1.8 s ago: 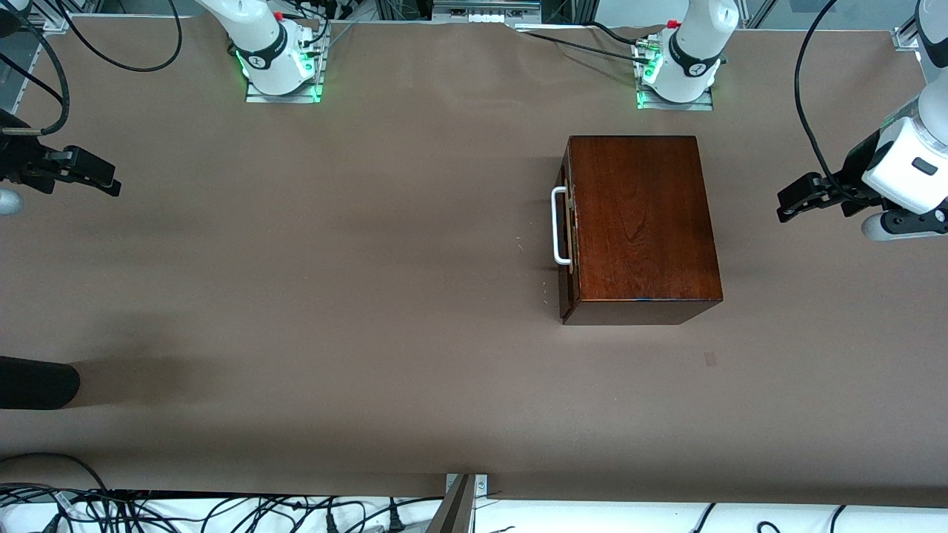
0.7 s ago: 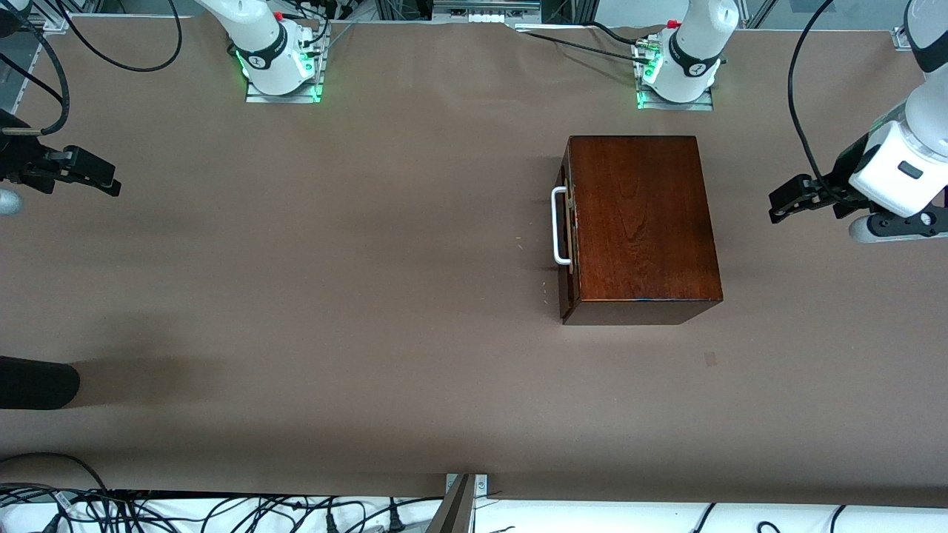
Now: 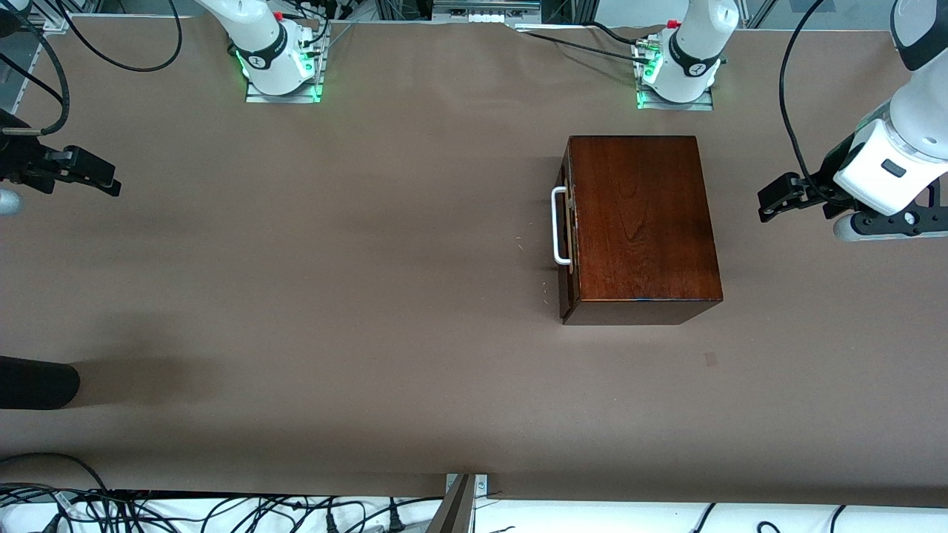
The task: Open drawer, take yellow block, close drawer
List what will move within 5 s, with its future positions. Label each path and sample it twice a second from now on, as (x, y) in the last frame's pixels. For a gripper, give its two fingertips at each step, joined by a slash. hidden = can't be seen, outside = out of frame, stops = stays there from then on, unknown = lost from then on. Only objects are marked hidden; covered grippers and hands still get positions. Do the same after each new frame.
robot's left gripper: (763, 216)/(823, 213) (759, 215)/(819, 213) (729, 209)/(789, 210) (653, 195)/(711, 195) (566, 200)/(617, 200) (498, 186)/(543, 188) (512, 210)/(554, 211) (520, 219)/(561, 220) stops

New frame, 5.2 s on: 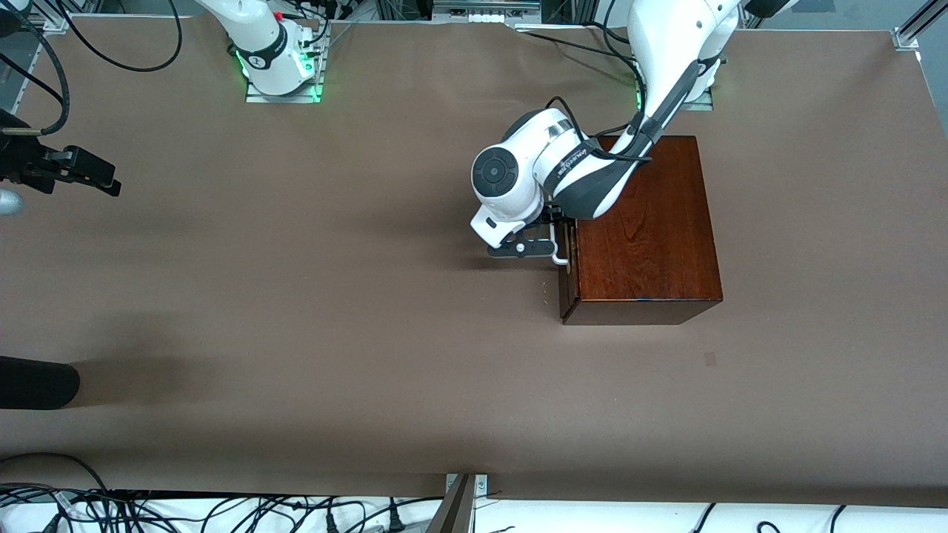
wooden drawer with white handle: (615, 228) (596, 228) (582, 228) (570, 228) (552, 228) (542, 228) stops
yellow block: hidden hidden (562, 192) (549, 192) (532, 191) (521, 191) stops
robot's left gripper: (513, 223)/(554, 221) (493, 216)/(533, 213) (478, 214)/(518, 211) (470, 213)/(510, 210) (453, 205)/(493, 203) (444, 202)/(484, 200) (440, 196)/(481, 194) (454, 175)/(500, 171) (547, 190)/(603, 183) (700, 190)/(761, 185) (753, 191)/(814, 187)
robot's right gripper: (54, 187)/(115, 190) (54, 187)/(115, 190) (54, 187)/(115, 190) (54, 187)/(115, 190) (54, 187)/(115, 190) (54, 187)/(115, 190) (54, 187)/(115, 190) (54, 188)/(115, 190) (63, 188)/(123, 190) (174, 168)/(224, 187) (335, 139)/(371, 174)

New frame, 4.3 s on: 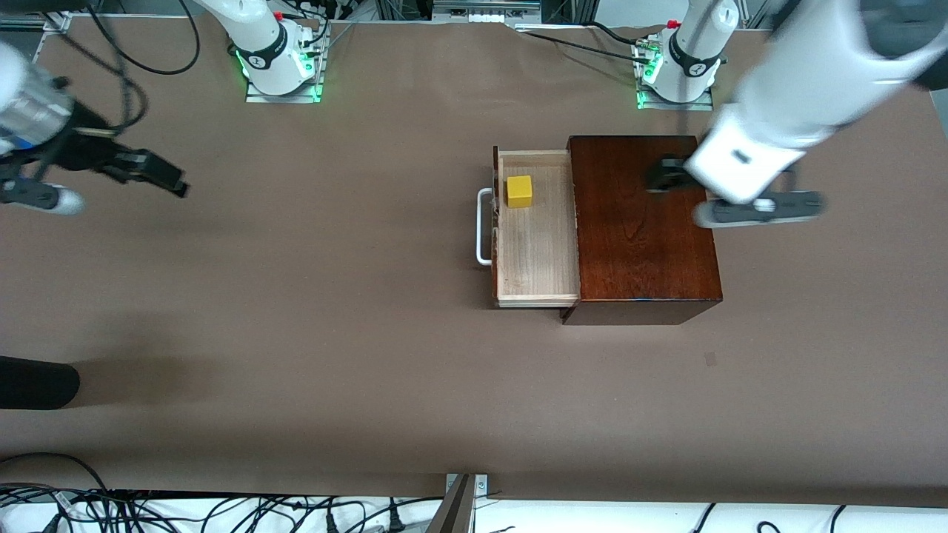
yellow block: (518, 191) (518, 191) (518, 191) (518, 191) (518, 191) (518, 191) (519, 192) (518, 190) (487, 178) (376, 239) (255, 271)
robot's left gripper: (651, 193)/(711, 188) (745, 184)/(806, 180) (753, 196)/(812, 191) (760, 200)/(818, 194) (777, 213)/(834, 205) (787, 218)/(841, 202) (788, 220)/(842, 203) (787, 221)/(841, 203) stops
robot's right gripper: (127, 179)/(180, 192) (283, 147)/(325, 177) (437, 125)/(456, 167) (508, 134)/(512, 175) (516, 157)/(522, 195) (516, 167)/(522, 203) (517, 174)/(522, 206) (522, 181)/(525, 203) (486, 164)/(494, 190) (370, 223)/(388, 246) (215, 275)/(241, 291)

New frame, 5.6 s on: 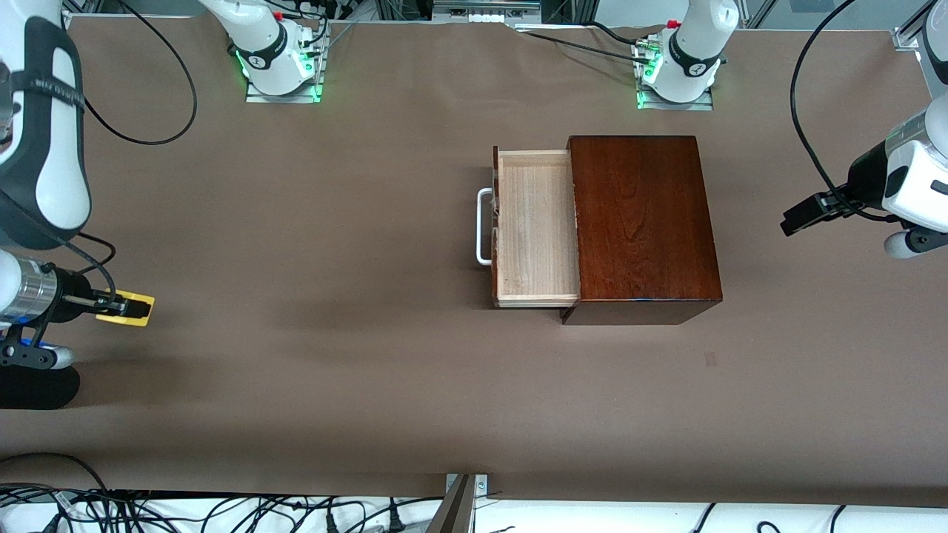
yellow block: (126, 308) (142, 334) (154, 344) (160, 344) stops
robot's left gripper: (786, 229)/(838, 212) (774, 230)/(827, 214) (759, 227)/(814, 214) (722, 215)/(777, 200) (690, 207)/(743, 190) (591, 180)/(638, 153) (510, 178)/(549, 145) (457, 193)/(487, 157) (449, 186)/(459, 173) (458, 194)/(458, 194) (466, 216)/(466, 216)
robot's right gripper: (117, 304)/(145, 310) (126, 333)/(150, 335) (147, 345)/(170, 346) (153, 343)/(176, 343) (144, 344)/(181, 344) (91, 339)/(139, 338) (55, 293)/(110, 295) (53, 243)/(112, 247) (72, 225)/(129, 229) (65, 215)/(126, 219) (61, 214)/(120, 219)

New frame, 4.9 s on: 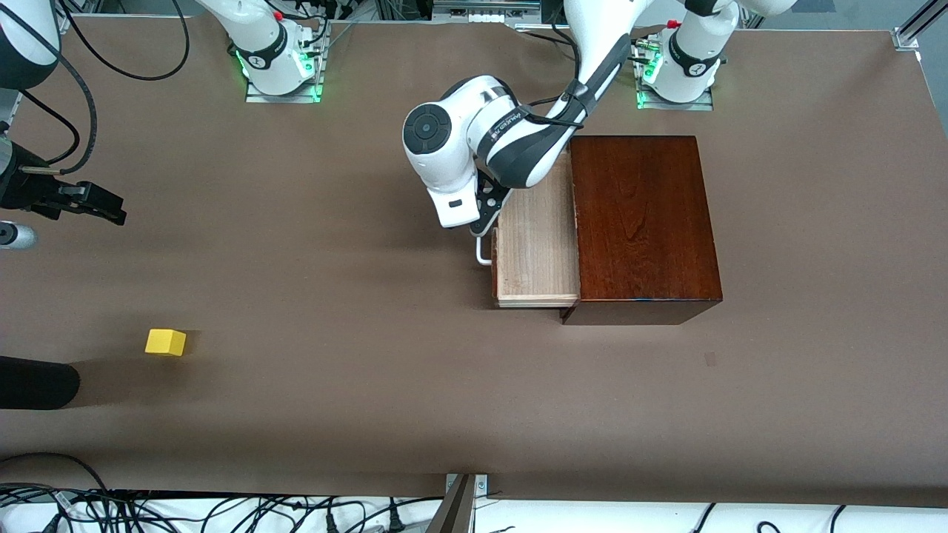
wooden drawer with white handle: (541, 228) (541, 228) (545, 229) (560, 230) (581, 229) (603, 228) (616, 228) stops
robot's left gripper: (468, 212)/(468, 212) (469, 233)/(469, 233) (473, 241)/(473, 241) (486, 239)/(486, 239) (500, 238)/(500, 237) (526, 241)/(526, 241) (547, 248)/(547, 248) (535, 249)/(543, 239) (548, 236)/(589, 206) (674, 225)/(731, 205) (766, 219)/(828, 213)

